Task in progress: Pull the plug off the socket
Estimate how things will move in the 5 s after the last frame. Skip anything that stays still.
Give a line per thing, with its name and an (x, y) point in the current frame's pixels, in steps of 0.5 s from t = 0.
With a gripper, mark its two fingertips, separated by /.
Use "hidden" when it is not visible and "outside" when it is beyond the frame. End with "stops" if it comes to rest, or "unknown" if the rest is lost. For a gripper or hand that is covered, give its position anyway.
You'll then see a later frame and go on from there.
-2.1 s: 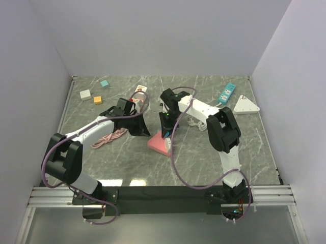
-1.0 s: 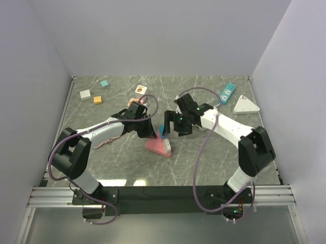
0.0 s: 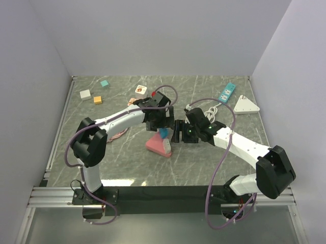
pink triangular socket: (159, 145) (159, 146) (158, 146) (157, 146) (153, 143) (149, 141) (145, 137) (146, 141) (156, 145) (160, 147) (160, 147)
blue square plug: (164, 133) (163, 134) (162, 135) (161, 134) (158, 132) (153, 129) hidden (131, 94) (109, 95) (103, 100) (108, 107)
flat white plug: (167, 145) (166, 148) (165, 149) (164, 148) (160, 145) (156, 143) (152, 139) (154, 144) (164, 148) (168, 149) (168, 149)
robot's left gripper: (157, 130)/(173, 128) (163, 133)/(165, 133) (163, 133)/(166, 133) (162, 133)/(165, 132) (158, 130)/(161, 129) (154, 128)/(157, 127) (152, 123)/(155, 122) (134, 93)/(136, 91) (104, 89)/(106, 87) (99, 97)/(102, 93) (91, 102)/(99, 90)
robot's right gripper: (171, 141)/(184, 141) (171, 140)/(181, 141) (160, 143)/(170, 144) (161, 146)/(164, 147) (157, 145)/(160, 145) (153, 144)/(156, 144) (150, 140)/(153, 140) (151, 143)/(154, 143) (164, 148)/(167, 148) stops

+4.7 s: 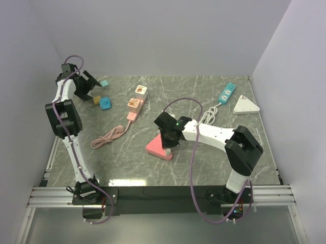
pink triangular socket: (160, 147) (158, 144) (156, 138) (157, 137) (159, 136) (158, 136) (156, 136) stops
flat white plug: (168, 149) (166, 146) (163, 139) (164, 138) (167, 137) (170, 129) (173, 121) (175, 113) (173, 112) (171, 111) (168, 111)
robot's left gripper: (92, 98)/(101, 86) (98, 104)/(107, 93) (141, 131)/(141, 130) (155, 134)/(155, 134) (162, 136)/(162, 136) (170, 136)/(170, 136) (163, 128)/(176, 122) (164, 130)/(171, 120) (164, 122)/(165, 110) (170, 115)/(169, 107) (170, 113)/(170, 111)
robot's right gripper: (164, 147)/(167, 147) (163, 146)/(166, 146) (160, 137)/(163, 137) (159, 137)/(162, 137) (164, 136)/(167, 136) (172, 118)/(175, 119) (179, 115)/(181, 116) (172, 108)/(173, 110) (172, 104)/(172, 106) (167, 107)/(167, 109) (164, 105)/(165, 108)

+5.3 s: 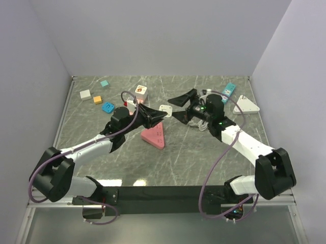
pink triangular socket: (155, 136) (155, 136) (155, 136) (155, 136) (155, 136) (178, 123) (205, 107) (212, 103) (213, 102) stops
flat white plug: (166, 111) (123, 85) (103, 89) (99, 91) stops
pink power strip with cord: (137, 108) (137, 108) (137, 108) (137, 108) (137, 108) (137, 108) (137, 108) (137, 108) (138, 108) (144, 111) (150, 121)
peach cube plug: (134, 105) (134, 105) (134, 105) (134, 105) (134, 105) (134, 105) (134, 105) (134, 105) (139, 107) (149, 117) (153, 128)
white cube plug: (141, 92) (141, 92) (141, 92) (141, 92) (141, 92) (141, 92) (141, 92) (141, 92) (146, 94) (158, 105) (165, 117)
teal power strip: (227, 93) (227, 93) (227, 93) (227, 93) (227, 93) (230, 94) (234, 95) stops
robot's left gripper: (166, 115)/(166, 113) (124, 89)/(125, 87) (102, 91)/(104, 86) (99, 98)/(102, 83) (97, 97)/(101, 83) (99, 107)/(104, 93) (100, 112)/(105, 99) (107, 107)/(116, 95) (124, 96)/(136, 88) (139, 106)/(150, 100) (155, 126)/(165, 122)
robot's right gripper: (169, 100)/(171, 112) (175, 114)/(186, 122) (150, 142)/(166, 139) (139, 137)/(154, 129) (145, 144)/(157, 135) (176, 115)/(185, 113) (203, 101)/(216, 103) (177, 91)/(193, 93) (173, 113)/(191, 115) (176, 117)/(193, 119) (176, 123)/(192, 125)

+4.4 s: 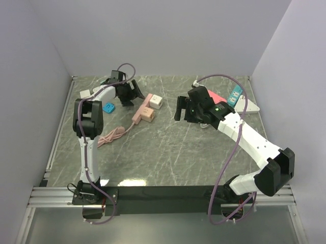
pink power strip with cord: (143, 108) (148, 119) (154, 129) (156, 136) (159, 138) (161, 139) (161, 139) (160, 139) (158, 139) (159, 139) (157, 134)
peach cube plug: (148, 114) (152, 125) (156, 136) (158, 144) (162, 145) (165, 146) (166, 146) (165, 146) (163, 145) (165, 145) (166, 137)
white cube plug: (156, 102) (163, 113) (170, 125) (173, 133) (176, 134) (178, 134) (179, 134) (177, 133) (174, 132) (173, 130) (167, 121)
robot's left gripper: (134, 105)/(144, 98) (152, 120)/(162, 115) (159, 130)/(165, 129) (154, 133)/(161, 134) (162, 135)/(166, 136) (164, 136)/(169, 138) (164, 136)/(168, 137) (162, 135)/(166, 137) (160, 135)/(164, 136) (160, 135)/(164, 136) (156, 130)/(161, 129)
robot's right gripper: (176, 117)/(193, 119) (176, 120)/(192, 122) (175, 127)/(191, 128) (174, 128)/(191, 129) (175, 135)/(191, 136) (176, 139)/(192, 138) (176, 138)/(192, 134) (173, 137)/(186, 131) (168, 137)/(181, 132) (165, 131)/(180, 132) (164, 141)/(175, 147)

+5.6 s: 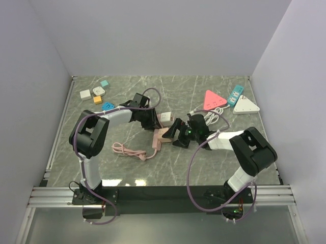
peach cube plug: (165, 135) (165, 135) (172, 137) (186, 128) (183, 128) (154, 119) (136, 122) (114, 114) hidden (106, 111) (106, 111)
white cube plug: (167, 119) (166, 119) (170, 120) (161, 116) (163, 119) stops
robot's left gripper: (157, 130)/(161, 129) (157, 130)/(161, 128) (161, 132)/(165, 131) (151, 127)/(156, 126) (148, 126)/(162, 122) (124, 109)/(137, 100) (116, 122)/(129, 111) (115, 127)/(128, 116) (120, 127)/(132, 118) (141, 134)/(155, 130) (146, 136)/(161, 134)
robot's right gripper: (163, 136)/(172, 143) (159, 132)/(165, 137) (169, 134)/(174, 139) (182, 126)/(189, 131) (180, 129)/(186, 133) (153, 112)/(161, 114) (130, 124)/(139, 128) (116, 102)/(125, 111) (138, 100)/(148, 108) (173, 122)/(185, 129) (180, 124)/(192, 131)

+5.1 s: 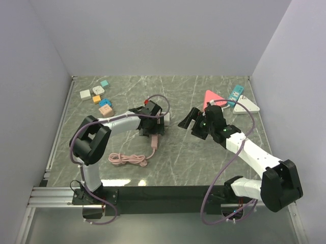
pink power strip with cord: (155, 131) (155, 131) (158, 136) (161, 134) (162, 135) (168, 131) (163, 125) (148, 120) (158, 126) (160, 131) (160, 131)
white cube plug: (164, 119) (165, 119) (169, 124) (172, 122) (173, 122) (182, 119) (187, 113) (190, 108) (187, 115) (178, 117) (154, 110)
robot's left gripper: (149, 135)/(163, 134) (155, 134)/(159, 134) (157, 139)/(162, 139) (161, 137)/(165, 136) (158, 138)/(162, 137) (167, 133)/(171, 133) (171, 130)/(175, 130) (146, 122)/(151, 120) (158, 130)/(163, 129) (153, 134)/(168, 130) (127, 115)/(140, 106)
robot's right gripper: (179, 124)/(191, 132) (177, 124)/(187, 132) (170, 123)/(180, 131) (166, 120)/(175, 129) (165, 120)/(170, 126) (178, 117)/(182, 123) (183, 114)/(188, 121) (186, 106)/(192, 112) (182, 114)/(188, 120) (179, 119)/(185, 125) (153, 106)/(160, 111)

